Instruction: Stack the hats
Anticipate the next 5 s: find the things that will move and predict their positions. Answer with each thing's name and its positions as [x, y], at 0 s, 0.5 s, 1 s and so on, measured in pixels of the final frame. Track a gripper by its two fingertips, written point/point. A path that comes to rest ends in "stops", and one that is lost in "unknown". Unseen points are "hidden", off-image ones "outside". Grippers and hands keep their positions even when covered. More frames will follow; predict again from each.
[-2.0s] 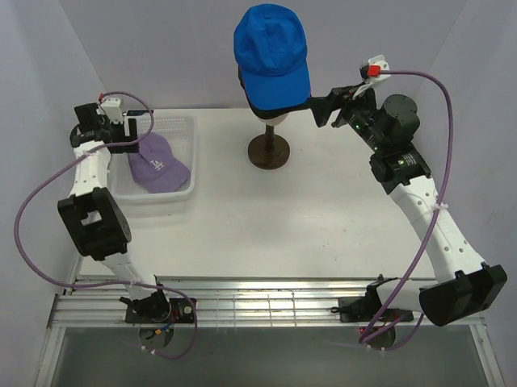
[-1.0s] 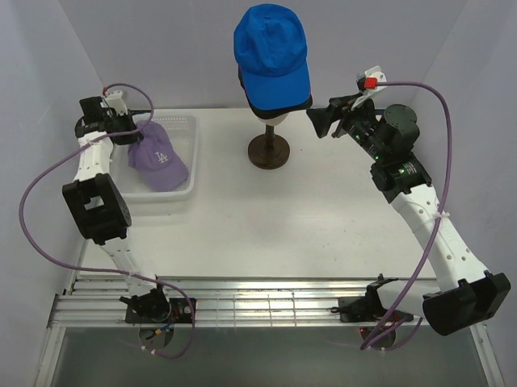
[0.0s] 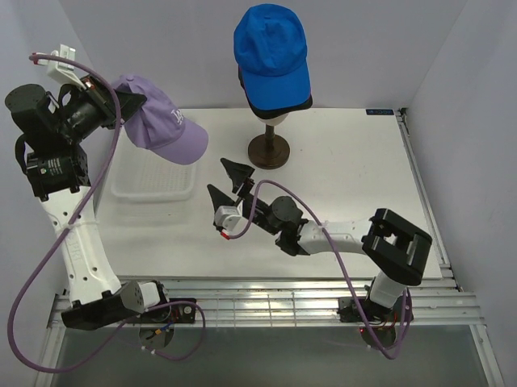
purple LA cap: [161, 121] [167, 132] [176, 144] [203, 158] [221, 195] [227, 216] [232, 217] [266, 189] [318, 140] [324, 97] [297, 58]
robot's left gripper: [144, 95]/[144, 95] [153, 107]/[153, 107] [155, 114]/[155, 114] [155, 138]/[170, 135] [193, 144]/[205, 158] [238, 180]/[240, 190] [240, 178]/[240, 178] [241, 174]/[241, 175] [224, 150]/[239, 173] [220, 145]/[236, 168] [223, 146]/[239, 168]
robot's right gripper: [208, 183]/[220, 159] [199, 161]/[214, 141] [209, 157]/[210, 156] [238, 161]/[238, 160] [262, 201]/[262, 201] [254, 204]/[254, 204] [263, 202]/[274, 176] [256, 180]/[256, 180] [345, 162]/[346, 162] [371, 31]/[371, 31] outside

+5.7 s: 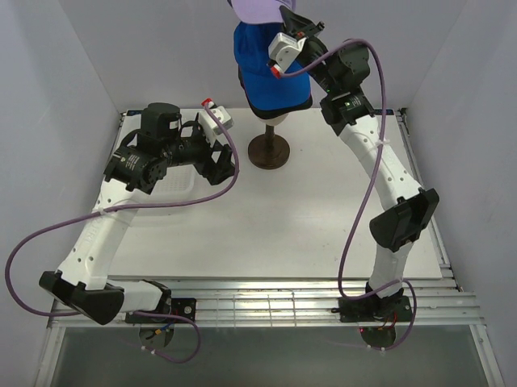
purple LA cap: [261, 2] [265, 15] [268, 30] [269, 39] [270, 44] [270, 50] stops
robot's left gripper: [224, 148]/[239, 169] [224, 148]/[239, 169] [224, 148]/[239, 169] [224, 148]/[239, 169] [224, 148]/[239, 169] [225, 147]/[240, 168] [227, 120]/[238, 134] [211, 41]/[227, 49] [226, 45]/[240, 52] [229, 41]/[242, 49] [237, 47]/[237, 47]
robot's right gripper: [280, 7]/[280, 7] [279, 30]/[280, 29] [280, 56]/[280, 55] [281, 62]/[281, 61] [282, 80]/[288, 58] [278, 108]/[286, 75] [301, 62]/[324, 43] [307, 20]/[312, 21] [304, 17]/[310, 20] [300, 28]/[303, 30] [298, 31]/[298, 31]

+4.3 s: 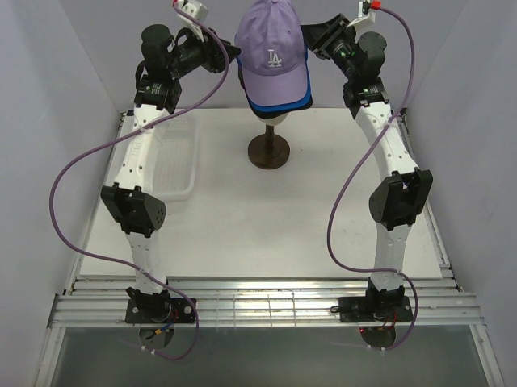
robot's left gripper: [230, 43]/[239, 49] [236, 46]/[238, 47] [237, 51]/[237, 51] [232, 57]/[232, 57] [229, 35]/[238, 44] [243, 41]/[243, 41] [242, 52]/[242, 52] [240, 59]/[240, 59] [239, 62]/[239, 62] [232, 60]/[238, 64] [228, 63]/[234, 68]
robot's right gripper: [299, 27]/[304, 30] [300, 30]/[300, 30] [298, 35]/[298, 35] [300, 37]/[300, 37] [298, 36]/[298, 36] [297, 37]/[297, 37] [296, 38]/[296, 38] [298, 41]/[298, 41] [298, 41]/[299, 42] [304, 44]/[313, 46] [312, 47]/[324, 50]

